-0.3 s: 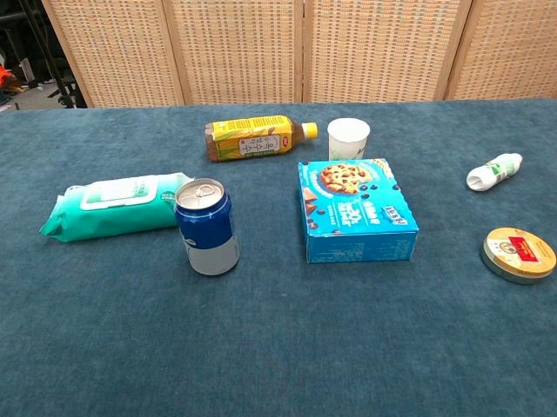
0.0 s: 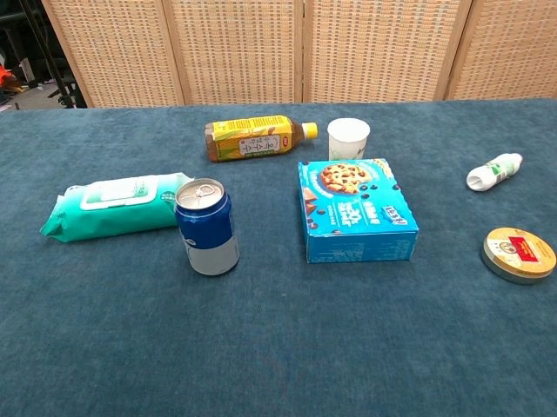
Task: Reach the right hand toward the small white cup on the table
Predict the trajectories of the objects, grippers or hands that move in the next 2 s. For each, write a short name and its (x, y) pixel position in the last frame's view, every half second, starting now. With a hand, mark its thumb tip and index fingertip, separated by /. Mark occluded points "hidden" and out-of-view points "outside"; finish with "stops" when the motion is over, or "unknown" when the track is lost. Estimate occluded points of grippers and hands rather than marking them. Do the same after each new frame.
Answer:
robot hand: outside outside outside (412, 91)/(349, 61) (335, 133)/(285, 109)

